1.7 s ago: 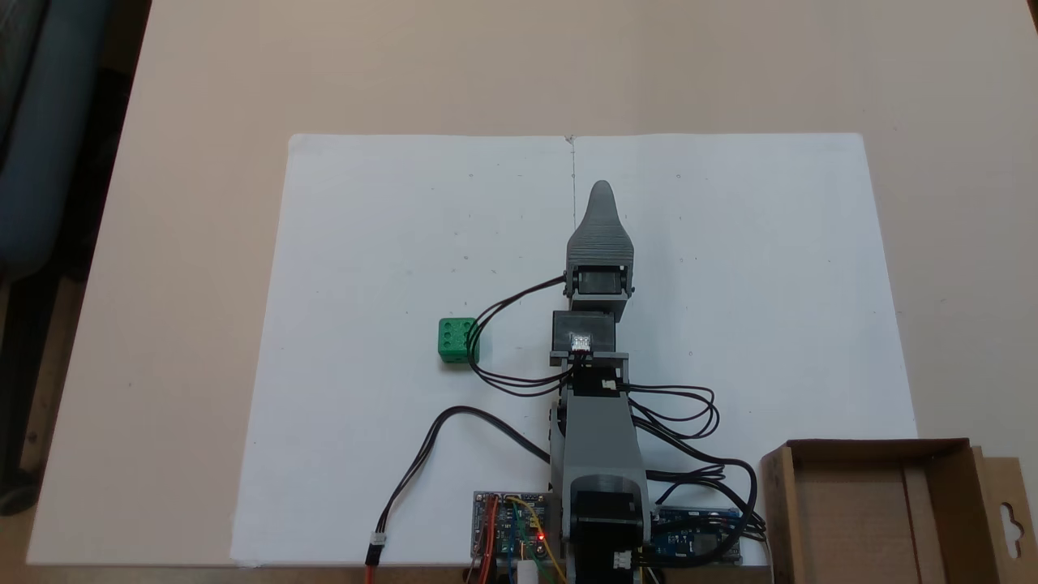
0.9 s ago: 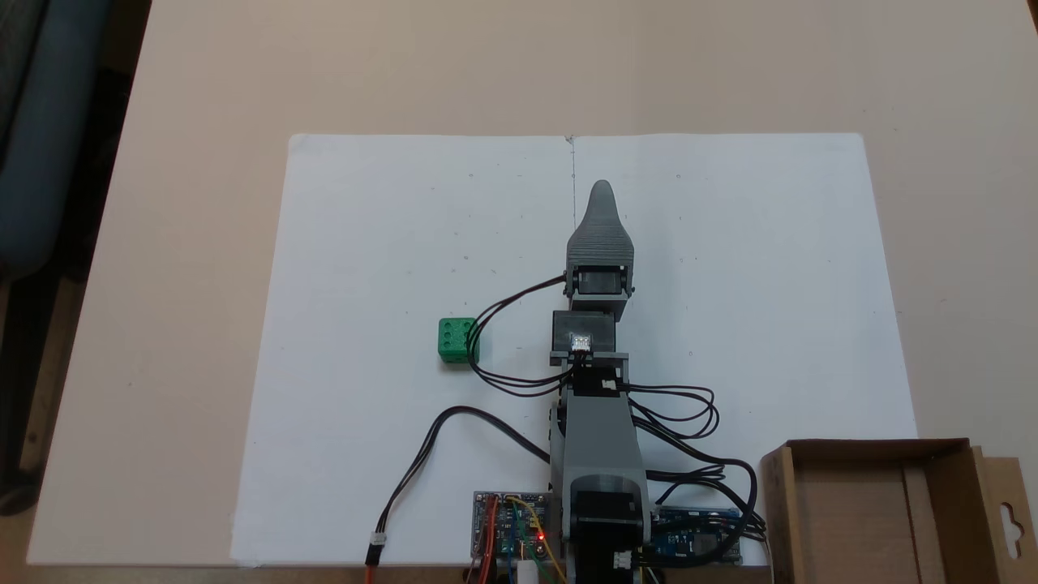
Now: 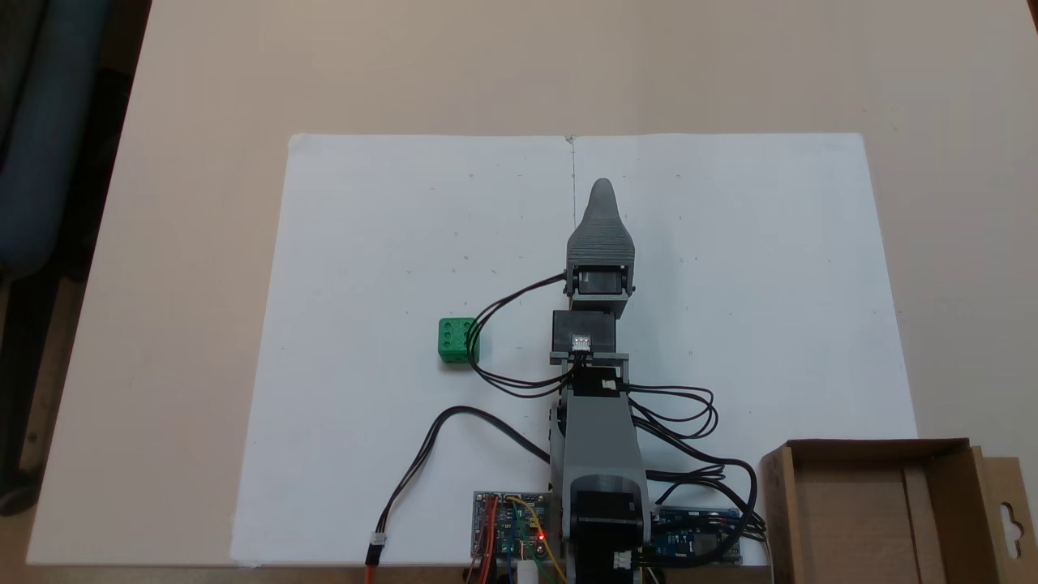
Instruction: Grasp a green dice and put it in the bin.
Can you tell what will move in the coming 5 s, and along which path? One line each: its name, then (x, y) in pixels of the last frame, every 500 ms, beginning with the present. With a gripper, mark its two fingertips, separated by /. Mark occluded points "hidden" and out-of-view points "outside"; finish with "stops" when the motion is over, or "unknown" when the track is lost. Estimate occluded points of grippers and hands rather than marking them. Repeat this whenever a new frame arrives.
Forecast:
gripper: (594, 188)/(588, 209) (590, 179)/(587, 209) (592, 133)/(589, 184) (597, 190)/(593, 250) (572, 231)/(567, 292) (528, 240)/(527, 302) (488, 237)/(491, 300) (459, 236)/(461, 298) (485, 258)/(481, 320) (486, 267)/(476, 325) (454, 272)/(450, 328)

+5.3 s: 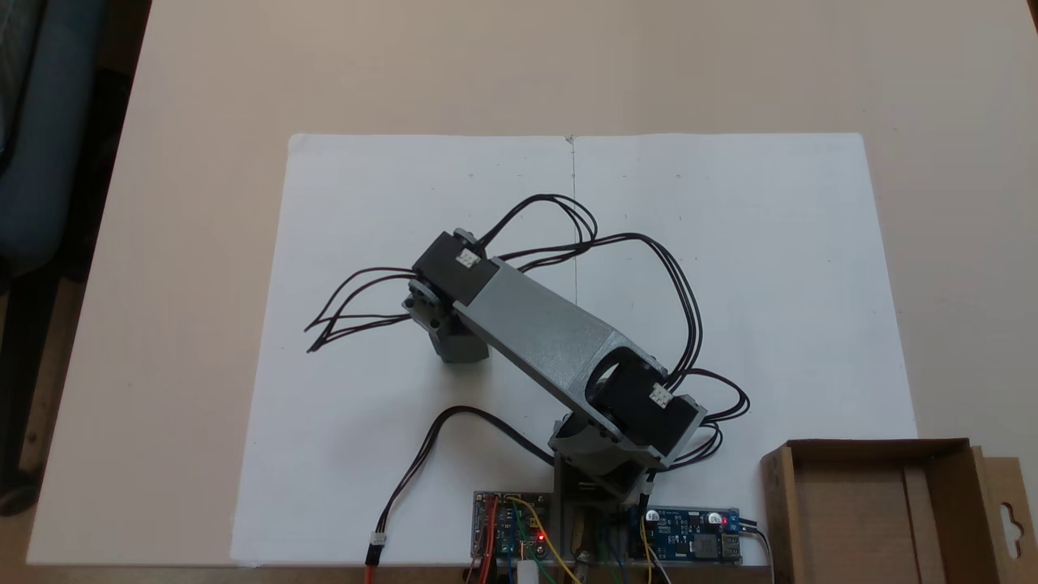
gripper: (449, 277)/(446, 332) (441, 284)/(440, 338) (433, 280)/(432, 334) (433, 276)/(430, 330) (429, 273)/(426, 327) (440, 285)/(438, 338) (446, 290)/(444, 343) (456, 298)/(454, 351) (444, 297)/(443, 350) (439, 301)/(438, 352) (440, 317)/(439, 354)

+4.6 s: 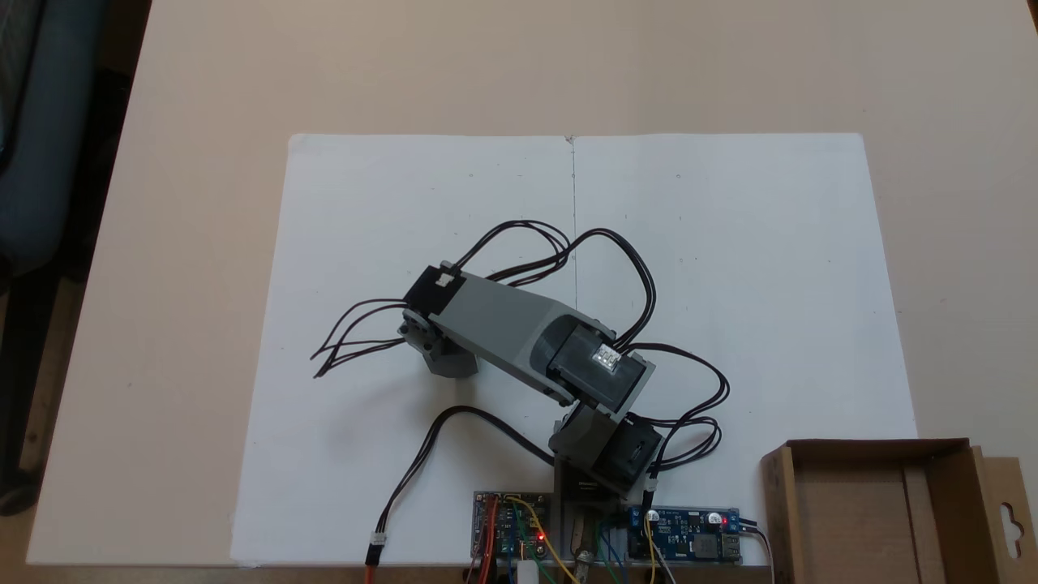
gripper: (439, 304)/(438, 353) (443, 319)/(443, 357) (450, 321)/(449, 358) (454, 327)/(453, 354) (510, 188)/(498, 215) (642, 155)/(626, 181) (892, 248)/(857, 266) (962, 452)/(920, 457) (966, 500)/(909, 504) (1033, 325)/(955, 352) (789, 40)/(759, 106)

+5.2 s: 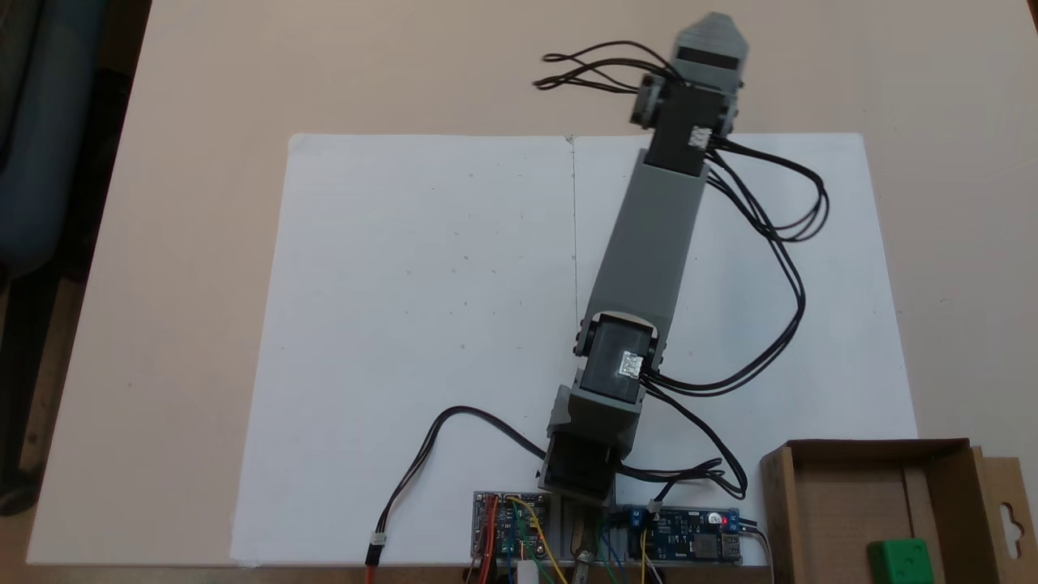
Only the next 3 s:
gripper: outside/(676, 62) outside/(590, 50) (601, 39)/(598, 92) (588, 156)/(587, 200) (586, 198)/(585, 233) (592, 186)/(590, 201) (595, 195)/(592, 196)

